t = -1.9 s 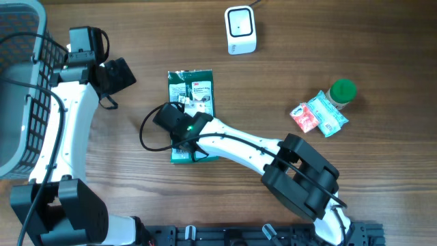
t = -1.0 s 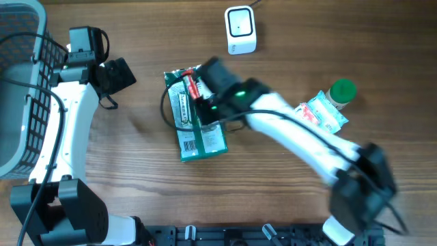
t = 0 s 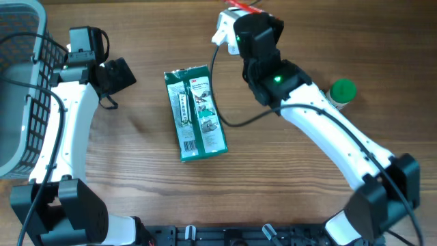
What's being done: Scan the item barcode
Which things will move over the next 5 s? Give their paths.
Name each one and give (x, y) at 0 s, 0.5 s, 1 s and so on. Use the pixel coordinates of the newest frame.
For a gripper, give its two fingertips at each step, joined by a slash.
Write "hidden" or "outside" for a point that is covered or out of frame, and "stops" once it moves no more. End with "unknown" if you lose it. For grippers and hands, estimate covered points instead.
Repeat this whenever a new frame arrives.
red coffee stick sachet: (253, 10) (255, 14) (254, 31) (265, 58) (288, 128) (292, 141) (292, 141) (292, 141) (292, 141) hidden (292, 141)
slim green and white pack: (184, 109) (184, 109) (184, 109) (184, 109) (184, 109) (184, 109) (184, 109) (184, 109) (184, 109) (199, 103) (210, 108)
right gripper: (255, 14)/(260, 14) (256, 18)/(261, 18) (255, 35)/(259, 36) (263, 56)/(270, 56) (278, 114)/(291, 110) (241, 105)/(253, 98) (191, 81)/(201, 70) (176, 100)/(190, 95) (180, 100)/(187, 98) (195, 98)/(203, 97) (209, 105)/(216, 107)

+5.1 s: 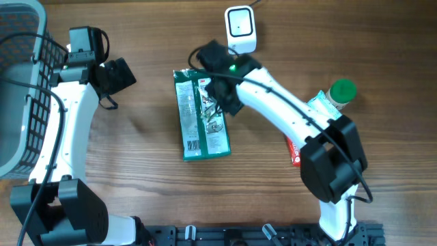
slim green and white pack: (212, 111) (201, 122) (201, 122) (201, 122) (201, 123) (202, 123) (198, 102) (201, 88) (207, 75) (213, 62) (204, 65)
right gripper: (211, 107)/(218, 111) (202, 118)/(208, 127) (208, 103)/(216, 111) (205, 114)/(212, 127) (206, 116)/(211, 127) (206, 118)/(210, 125) (208, 99)/(211, 107) (214, 89)/(218, 94) (220, 80)/(226, 82) (227, 71)/(233, 71) (220, 74)/(226, 74)

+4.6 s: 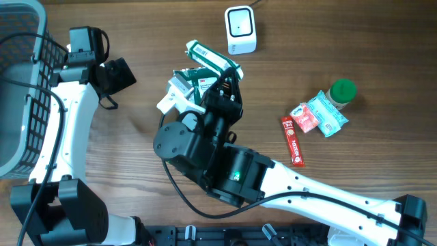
slim green and white pack: (214, 59) (202, 67) (190, 74) (181, 83) (194, 54) (228, 15) (238, 6) (239, 14) (252, 29) (268, 56) (281, 106)
right gripper: (228, 69)/(235, 68) (218, 75)/(224, 75) (207, 82)/(213, 81) (199, 89)/(205, 88) (211, 59)/(218, 58) (239, 27)/(245, 24) (242, 18)/(245, 12) (243, 25)/(245, 18) (256, 43)/(258, 36) (272, 71)/(275, 64) (255, 110)/(257, 99)

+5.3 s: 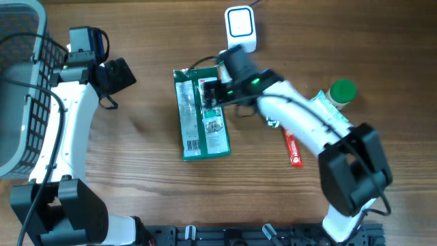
large green 3M packet: (201, 113) (201, 113) (204, 115) (204, 116) (208, 113) (198, 72) (222, 24) (246, 5) (247, 8) (233, 10) (230, 9)
right gripper: (206, 106)/(206, 85) (195, 116)/(200, 98) (201, 116)/(209, 99) (206, 116)/(215, 103) (212, 111)/(218, 105) (207, 82)/(212, 77) (221, 32)/(226, 29) (232, 3)/(237, 2) (229, 2)/(235, 2) (220, 11)/(226, 10) (217, 10)/(223, 10)

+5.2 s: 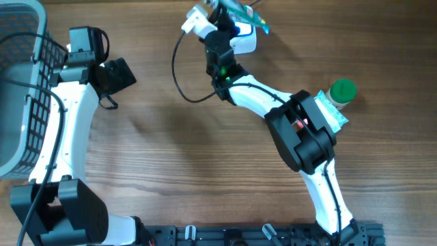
large green 3M packet: (234, 8) (210, 33) (209, 109) (209, 124) stops
right gripper: (218, 6)/(224, 5) (214, 53)/(220, 50) (212, 100)/(233, 84) (210, 108)/(235, 90) (210, 108)/(234, 90) (209, 107)/(233, 88) (217, 92)/(245, 71) (262, 91)/(303, 73) (338, 142)/(394, 132) (333, 123)/(384, 116) (322, 119)/(362, 118)

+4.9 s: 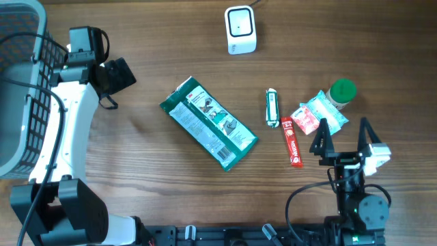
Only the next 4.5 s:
left gripper: (83, 96)/(120, 81) (83, 96)/(120, 81) (68, 102)/(108, 83) (21, 121)/(71, 91) (43, 148)/(88, 126) (64, 127)/(111, 129) (100, 132)/(137, 125) (110, 130)/(151, 128) stops
right gripper: (324, 118)/(364, 117) (315, 123)/(355, 123) stops

